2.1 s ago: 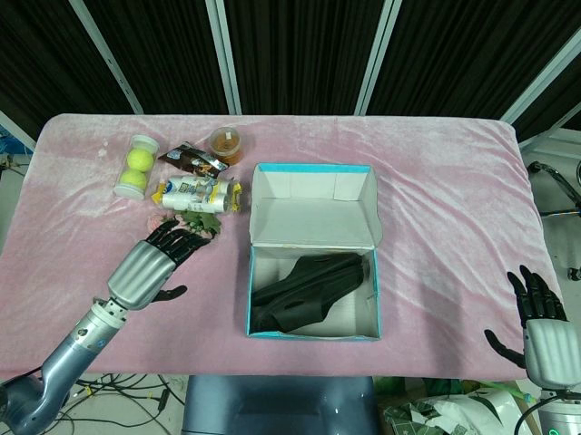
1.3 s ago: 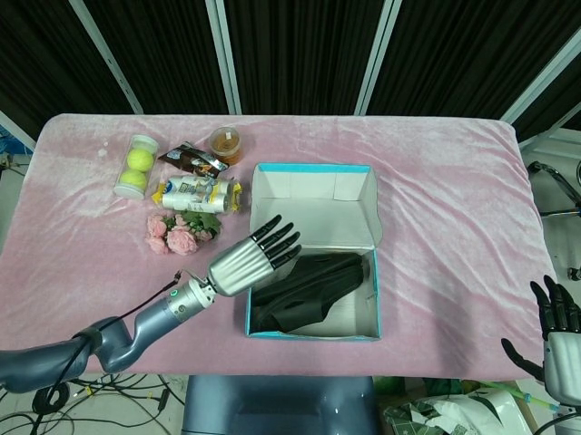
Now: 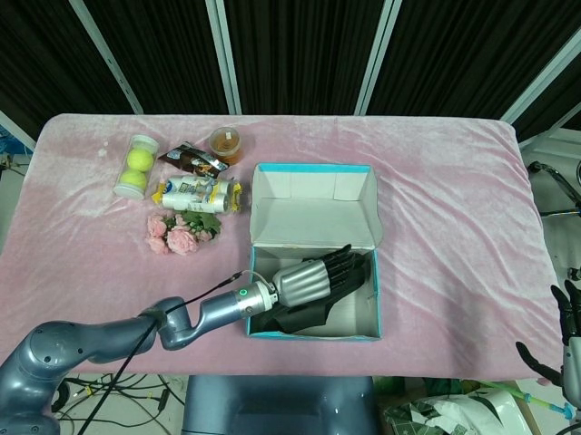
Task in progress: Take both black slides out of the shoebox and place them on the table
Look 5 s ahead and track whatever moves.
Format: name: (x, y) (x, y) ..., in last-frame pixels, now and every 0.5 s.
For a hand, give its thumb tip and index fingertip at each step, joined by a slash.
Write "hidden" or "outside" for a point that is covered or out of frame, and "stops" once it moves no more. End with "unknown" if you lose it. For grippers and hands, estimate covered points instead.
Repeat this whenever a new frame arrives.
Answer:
black slide sandal: (308, 281) (310, 281) (310, 270) (305, 263) (269, 266) (199, 279) (175, 291) (174, 295) (168, 298) stops
black slide sandal: (310, 302) (312, 301) (318, 292) (319, 288) (315, 284) stops
left robot hand: (324, 285)/(350, 276) (325, 283)/(348, 275) (323, 269)/(344, 257) (317, 262)/(340, 245) (279, 259)/(299, 235) (204, 272)/(219, 252) (181, 285)/(191, 264) (160, 296)/(174, 249) (116, 301)/(116, 242) (79, 300)/(61, 241) (75, 303)/(55, 243)
right robot hand: (517, 343)/(552, 286) (518, 343)/(554, 287) (517, 342)/(552, 286) (517, 340)/(553, 284) (515, 336)/(550, 279) (507, 330)/(539, 272) (502, 328)/(531, 270) (493, 325)/(517, 264) (446, 312)/(449, 251) (380, 297)/(357, 242) (355, 294)/(326, 249)

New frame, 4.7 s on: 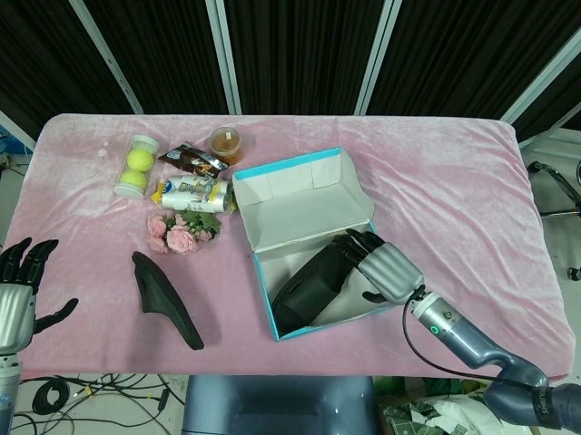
turquoise and white shoebox: (313, 242) (313, 242) (313, 242) (313, 242) (313, 242) (310, 254) (312, 256) stops
black slide sandal: (315, 284) (315, 284) (315, 284) (315, 284) (315, 284) (308, 297) (311, 300) (317, 298) (346, 276) (417, 258) (458, 270)
left robot hand: (76, 301)/(57, 241) (74, 304)/(54, 244) (72, 306)/(51, 247) (73, 307)/(52, 249) (74, 307)/(53, 249) (72, 306)/(50, 249) (74, 306)/(52, 248) (76, 305)/(55, 247) (77, 306)/(57, 247) (75, 310)/(54, 252) (72, 317)/(50, 258)
right robot hand: (363, 295)/(333, 243) (350, 294)/(321, 253) (341, 294)/(313, 260) (337, 295)/(309, 261) (329, 299)/(300, 265) (319, 302)/(295, 276) (326, 296)/(304, 272) (334, 287)/(314, 266) (359, 269)/(338, 246) (438, 257)/(418, 231) (479, 267)/(459, 244)

